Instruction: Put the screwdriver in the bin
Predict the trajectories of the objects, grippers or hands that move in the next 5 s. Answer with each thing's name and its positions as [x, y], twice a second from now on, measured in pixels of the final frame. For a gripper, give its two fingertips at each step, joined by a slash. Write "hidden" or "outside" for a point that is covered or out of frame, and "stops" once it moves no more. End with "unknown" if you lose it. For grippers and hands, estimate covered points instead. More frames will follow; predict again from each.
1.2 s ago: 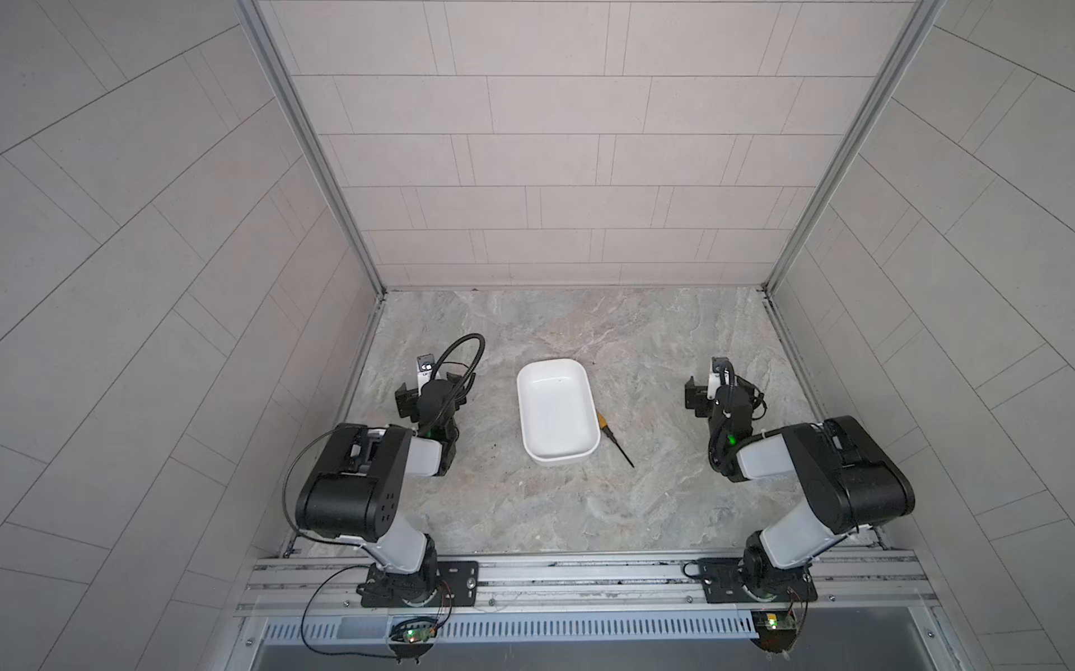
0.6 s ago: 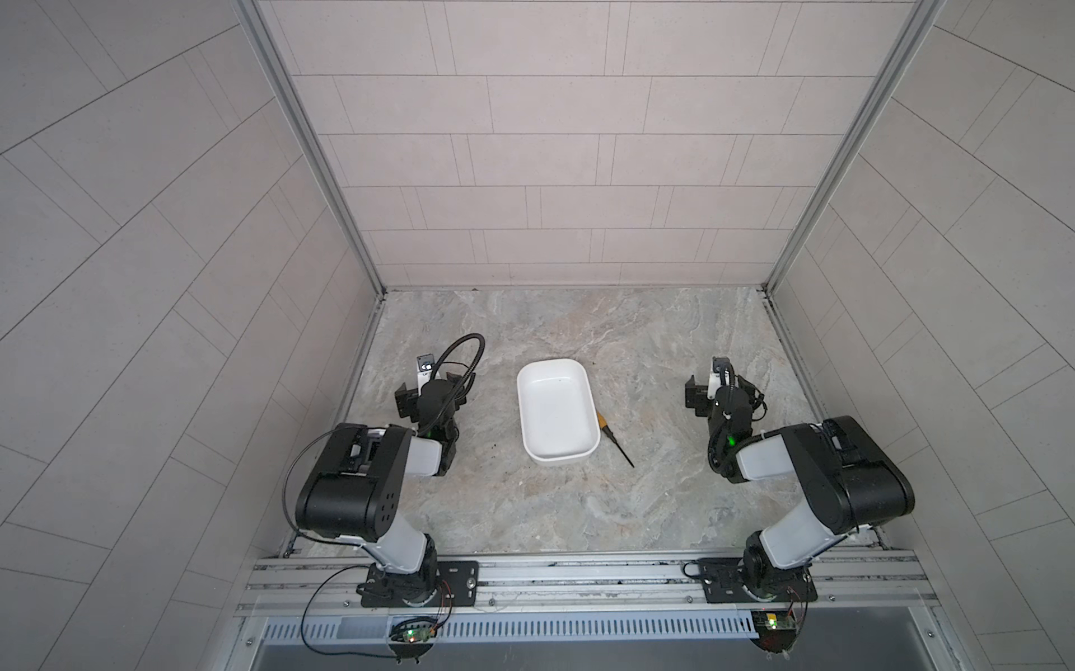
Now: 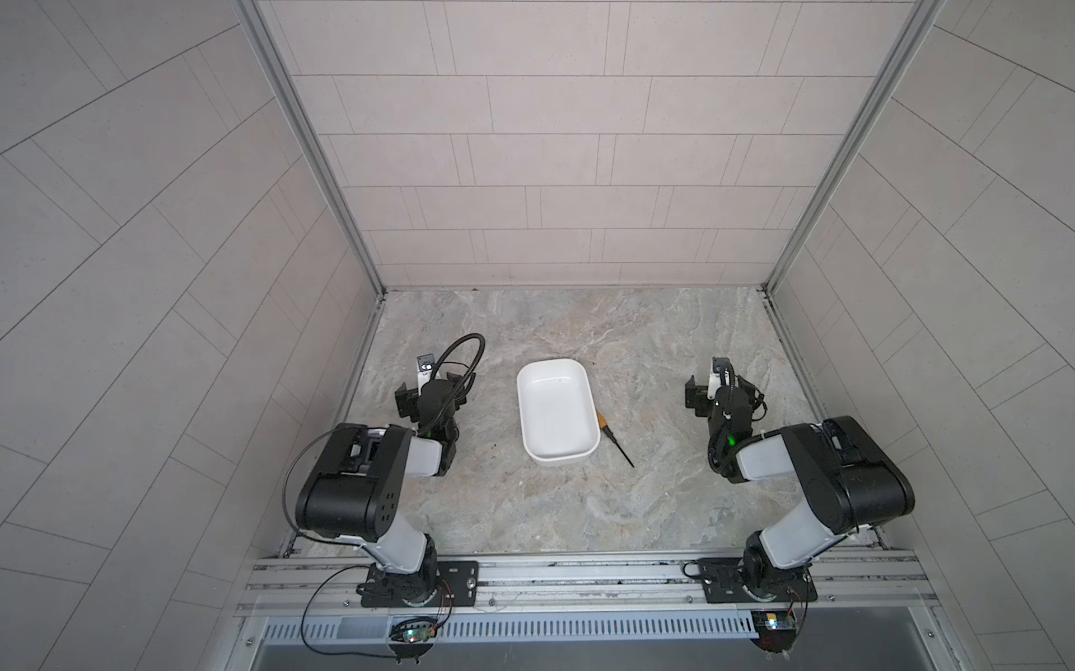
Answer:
orange-handled screwdriver: [615, 438] [615, 438] [615, 438] [615, 438] [615, 437] [615, 434] [621, 433] [649, 438] [621, 421] [570, 405] [543, 415]
left gripper: [403, 384]/[472, 374] [421, 383]/[488, 376] [435, 393]/[496, 386] [427, 427]/[479, 419] [423, 441]/[471, 433] [424, 438]/[472, 431] [425, 436]/[474, 429] stops
right gripper: [690, 377]/[761, 391] [694, 379]/[762, 397] [690, 389]/[748, 409] [648, 422]/[677, 440] [614, 435]/[629, 458] [611, 430]/[624, 445] [615, 428]/[627, 435] [643, 435]/[656, 436] [616, 418]/[627, 418] [566, 397]/[576, 398] [541, 396]/[551, 399]

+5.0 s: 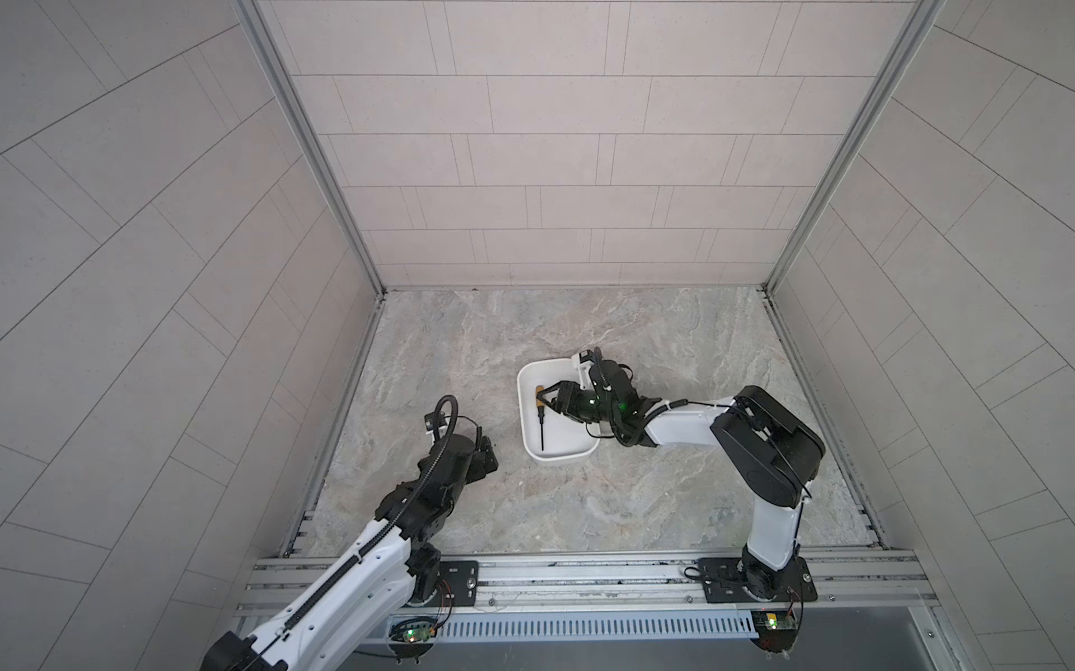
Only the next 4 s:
left gripper: [432, 436]/[482, 428] [432, 436]/[483, 428] [434, 436]/[485, 428] [438, 435]/[488, 427] [445, 427]/[495, 420] [448, 394]/[509, 389] [423, 371]/[492, 373] [412, 377]/[482, 374] [406, 382]/[477, 374]
right gripper: [539, 396]/[549, 399] [619, 374]/[660, 385] [699, 367]/[770, 378] [689, 383]/[751, 383] [700, 374]/[761, 384] stops

